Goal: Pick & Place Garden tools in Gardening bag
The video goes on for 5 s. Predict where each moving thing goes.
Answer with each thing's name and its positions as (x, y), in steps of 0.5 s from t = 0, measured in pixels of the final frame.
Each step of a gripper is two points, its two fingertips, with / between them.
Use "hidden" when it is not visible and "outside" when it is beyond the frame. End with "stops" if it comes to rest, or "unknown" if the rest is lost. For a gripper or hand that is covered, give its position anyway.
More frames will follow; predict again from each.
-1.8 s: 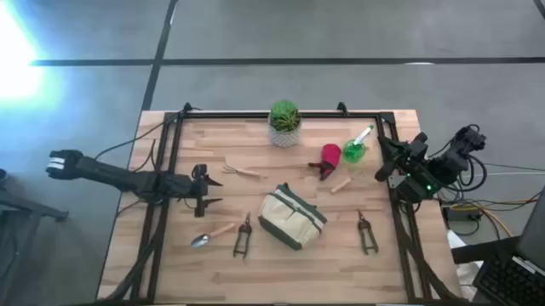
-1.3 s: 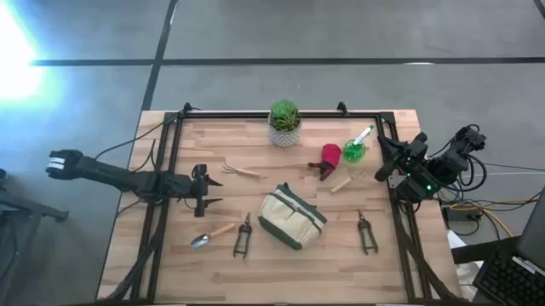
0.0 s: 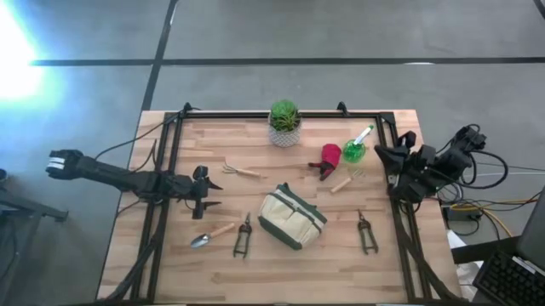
robot's right gripper: (374, 148)/(374, 148) (367, 156)/(367, 156) (343, 167)/(343, 166) (322, 172)/(322, 172) (314, 197)/(314, 197) (310, 190)/(310, 190) (306, 193)/(307, 192) (306, 202)/(307, 199) (302, 211)/(303, 207) (299, 210)/(299, 208) (297, 206)/(297, 206)

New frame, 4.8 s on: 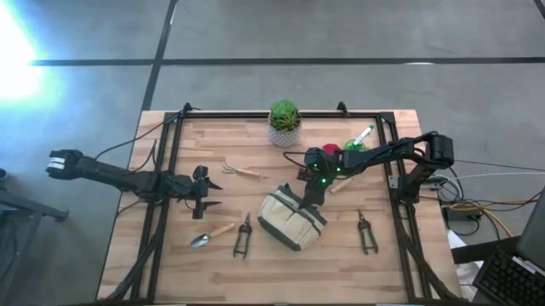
beige and green gardening bag: (291, 219) (293, 212) (296, 205) (296, 204) (293, 212) (291, 220) (291, 221) (287, 226) stops
robot's right gripper: (299, 208)/(299, 208) (298, 199)/(298, 199) (296, 188)/(296, 188) (293, 210)/(293, 210) (289, 224)/(289, 224) (288, 230)/(288, 230) (287, 231)/(287, 230) (286, 234)/(285, 228) (289, 231)/(286, 224) (304, 249)/(303, 245) (303, 242)/(303, 242)

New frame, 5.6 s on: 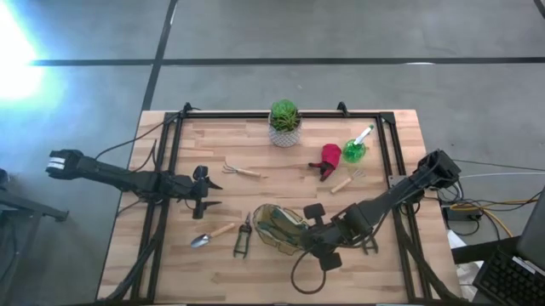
robot's right gripper: (307, 241)/(307, 241) (302, 238)/(302, 238) (295, 226)/(295, 226) (291, 216)/(291, 216) (288, 203)/(288, 203) (289, 200)/(289, 200) (275, 207)/(275, 207) (276, 191)/(276, 191) (296, 177)/(296, 177) (328, 165)/(328, 165) (346, 152)/(346, 152)

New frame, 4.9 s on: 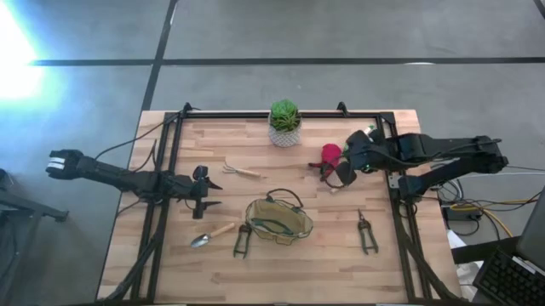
green spray bottle: (356, 147) (356, 147) (356, 147) (356, 147) (356, 147) (356, 147) (356, 147) (356, 147) (356, 147) (357, 142) (358, 135)
robot's left gripper: (222, 189)/(221, 202) (222, 189)/(221, 202) (222, 188)/(222, 200) (221, 168)/(225, 181) stops
robot's right gripper: (343, 153)/(343, 153) (355, 145)/(355, 145) (359, 137)/(359, 137) (361, 133)/(367, 134) (355, 134)/(368, 139) (354, 132)/(365, 138) (360, 129)/(370, 134) (360, 133)/(369, 137) (361, 134)/(365, 135) (360, 135)/(362, 136) (362, 131)/(364, 132)

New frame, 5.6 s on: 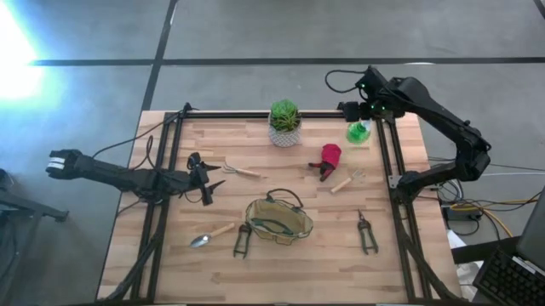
green spray bottle: (360, 128) (347, 128) (333, 129) (319, 132) (307, 149) (295, 167) (284, 185) (277, 197) (274, 199) (275, 196) (277, 195)
robot's right gripper: (363, 114)/(364, 114) (358, 107)/(359, 106) (344, 107)/(346, 106) (327, 125)/(328, 123) (318, 144)/(318, 143) (312, 157)/(312, 155) (298, 175)/(298, 173) (285, 189)/(285, 187) stops

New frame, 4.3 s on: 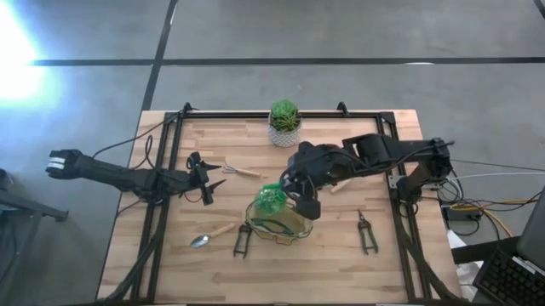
green spray bottle: (274, 197) (277, 195) (277, 197) (273, 202) (271, 207) (271, 207) (271, 208) (269, 210) stops
robot's left gripper: (221, 167)/(226, 179) (221, 167)/(226, 179) (221, 167)/(226, 179) (221, 167)/(226, 179) (221, 167)/(225, 179) (221, 167)/(225, 179) (221, 167)/(225, 179) (221, 167)/(225, 179) (221, 167)/(225, 179) (221, 167)/(225, 179) (227, 183)/(227, 196)
robot's right gripper: (284, 189)/(284, 186) (285, 187)/(285, 185) (284, 188)/(285, 186) (277, 200)/(277, 198) (276, 199)/(276, 197) (276, 200)/(277, 198) (278, 200)/(278, 198) (276, 204)/(276, 202) (269, 206)/(269, 204) stops

